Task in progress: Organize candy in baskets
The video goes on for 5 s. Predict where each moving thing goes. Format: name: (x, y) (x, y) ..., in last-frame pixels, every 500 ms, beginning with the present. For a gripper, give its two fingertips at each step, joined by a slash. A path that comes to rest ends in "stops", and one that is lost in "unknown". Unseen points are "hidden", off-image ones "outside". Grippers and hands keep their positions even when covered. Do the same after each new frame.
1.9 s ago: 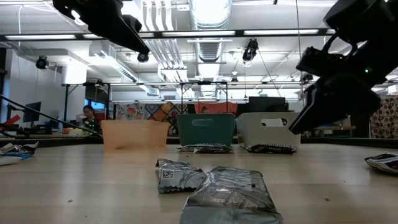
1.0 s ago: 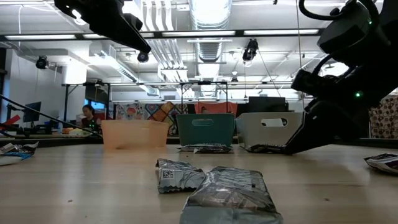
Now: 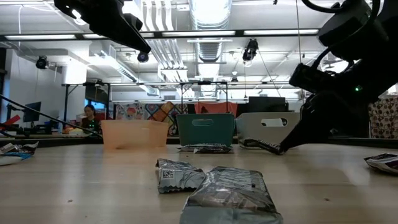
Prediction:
dark brown chocolate bar: (262, 146) (268, 145) (274, 144) (279, 144) (279, 144) (279, 144) (274, 132) (269, 116) (264, 93) (260, 73) hidden
robot's right gripper: (282, 146)/(282, 146) (269, 121)/(269, 121) (261, 81)/(261, 81) (276, 107)/(276, 107) (297, 125)/(297, 124) (301, 151)/(304, 147) (297, 148)/(299, 146) (288, 138)/(288, 138) (271, 85)/(271, 85) (273, 89)/(273, 89) (276, 105)/(276, 105)

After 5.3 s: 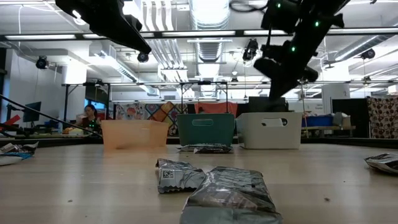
brown and silver candy packet: (19, 149) (19, 149) (19, 149) (19, 149) (19, 149) (16, 150) (43, 134) (122, 82) (176, 60) (201, 68) (203, 62)
robot's left gripper: (148, 50)/(145, 49) (100, 86)/(98, 82) (46, 100)/(48, 97) (38, 116)/(40, 114) (27, 138)/(30, 143) (19, 149)/(20, 155) (34, 131)/(34, 131) (131, 62)/(131, 62) (180, 44)/(180, 44) (199, 59)/(199, 59) (204, 47)/(204, 47)
robot's right gripper: (271, 99)/(271, 99) (271, 81)/(271, 81) (273, 82)/(273, 82) (273, 82)/(273, 82) (273, 82)/(273, 82) (271, 84)/(271, 84) (271, 84)/(271, 84) (256, 73)/(256, 73) (230, 49)/(230, 49) (230, 48)/(230, 50) (216, 59)/(217, 70)

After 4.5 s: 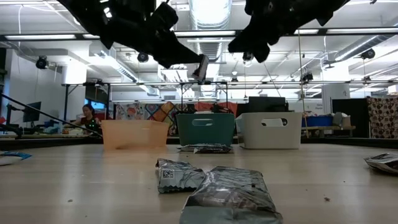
brown and silver candy packet: (201, 68) (203, 62) (205, 55) (212, 62) (226, 75) (253, 98) hidden hidden hidden hidden hidden
robot's left gripper: (199, 59)/(199, 59) (204, 47)/(204, 47) (205, 46)/(205, 46) (206, 50)/(206, 50) (170, 75)/(170, 73) (90, 100)/(89, 98) (41, 103)/(41, 101) outside outside outside (53, 133)/(53, 133)
robot's right gripper: (230, 48)/(230, 50) (216, 59)/(217, 70) (207, 53)/(208, 62) (208, 56)/(208, 57) (245, 90)/(245, 90) (266, 103)/(267, 103) (266, 104)/(270, 104) stops

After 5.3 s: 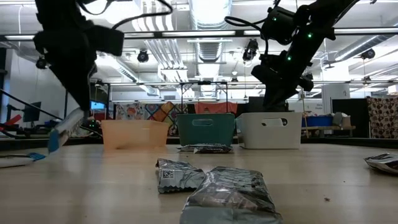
white and blue candy bar: (68, 128) (79, 123) (104, 154) (104, 154) (104, 154) (105, 150) (106, 145) (111, 134) (133, 96) (133, 95) (130, 113)
robot's left gripper: (87, 109)/(87, 109) (102, 100)/(102, 100) (111, 88)/(111, 88) (115, 120)/(108, 120) (108, 143)/(98, 146) (109, 160)/(100, 164) (108, 163)/(105, 165) (117, 134)/(114, 135) (133, 96)/(134, 96) (137, 94)/(140, 93) (136, 108)/(141, 107)
robot's right gripper: (266, 106)/(271, 106) (269, 109)/(273, 109) (261, 104)/(265, 105) (260, 103)/(263, 104) stops

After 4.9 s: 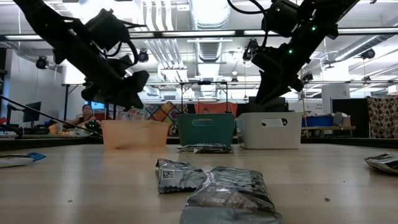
red candy packet: hidden hidden hidden hidden hidden hidden hidden (396, 133) (323, 103) (232, 65) (212, 84)
robot's left gripper: (135, 107)/(139, 107) (136, 107)/(145, 107) (144, 97)/(152, 96) (152, 80)/(157, 79) (152, 78)/(156, 78) (152, 78)/(157, 78) (152, 78)/(157, 78) (153, 85)/(157, 85) (153, 89)/(158, 89) (153, 94)/(155, 92) (97, 116)/(96, 111)
robot's right gripper: (257, 102)/(261, 103) (257, 102)/(261, 103) (257, 93)/(260, 98) (323, 100)/(328, 107) outside outside outside outside (323, 98)/(323, 98) (221, 52)/(221, 53) (213, 88)/(213, 88)

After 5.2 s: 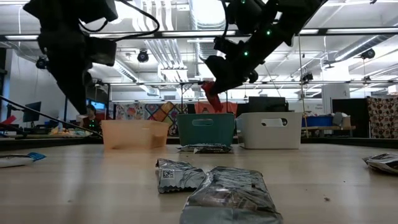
white and blue candy bar: (17, 160) (17, 160) (17, 160) (17, 160) (15, 160) (13, 159) (11, 160) (11, 122) (82, 89) (127, 89) (132, 110)
robot's left gripper: (83, 113)/(81, 109) (56, 113)/(56, 107) (45, 114)/(44, 104) (37, 107)/(32, 88) (18, 124)/(1, 115) outside outside outside (95, 85)/(96, 81) (132, 88)/(135, 88) (138, 109)/(142, 109)
robot's right gripper: (213, 93)/(213, 93) (213, 93)/(213, 93) (209, 91)/(215, 91) (207, 90)/(215, 90) (207, 90)/(215, 90) (206, 90)/(214, 90) (206, 90)/(214, 90) (207, 90)/(214, 90) (207, 90)/(214, 90) (205, 90)/(212, 91) (211, 91)/(218, 92)

